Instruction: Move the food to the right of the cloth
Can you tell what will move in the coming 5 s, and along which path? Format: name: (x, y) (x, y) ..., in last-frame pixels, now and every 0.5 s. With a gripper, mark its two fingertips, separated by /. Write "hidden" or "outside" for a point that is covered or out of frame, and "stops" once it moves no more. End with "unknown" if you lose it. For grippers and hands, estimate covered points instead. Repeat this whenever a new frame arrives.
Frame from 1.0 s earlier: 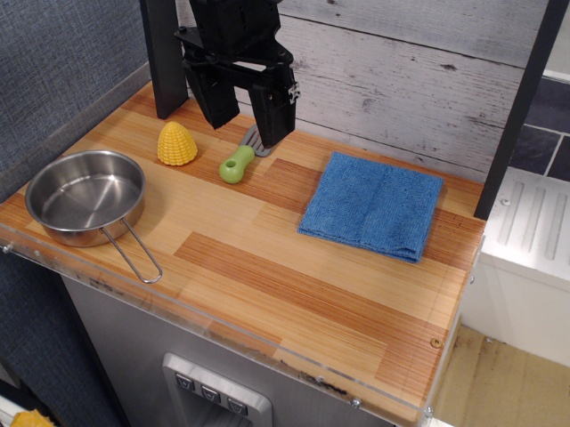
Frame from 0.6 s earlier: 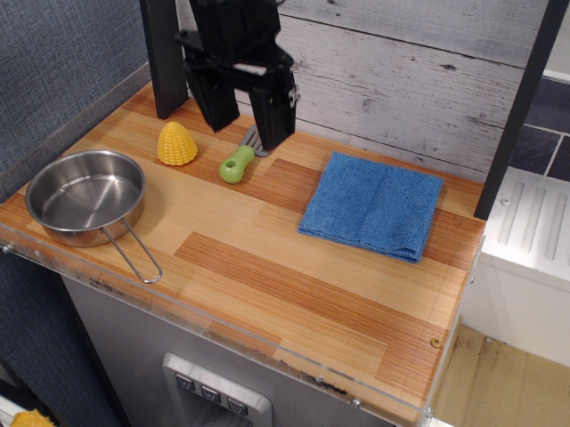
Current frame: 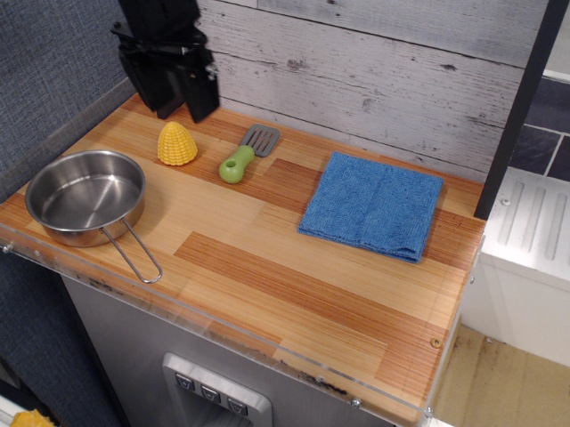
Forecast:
yellow toy corn: (176, 145) (176, 145) (176, 145) (177, 146) (178, 147) (243, 114) (383, 179) (442, 222) (468, 219) stops
black robot gripper: (159, 105)/(203, 117) (142, 109)/(181, 125) (155, 127)/(193, 146) (157, 137)/(191, 152) (159, 145)/(186, 156) (218, 111)/(256, 123) (362, 170)/(395, 193) (403, 186)/(449, 223) (372, 163)/(424, 198) (305, 123)/(361, 152) (240, 112)/(298, 136)

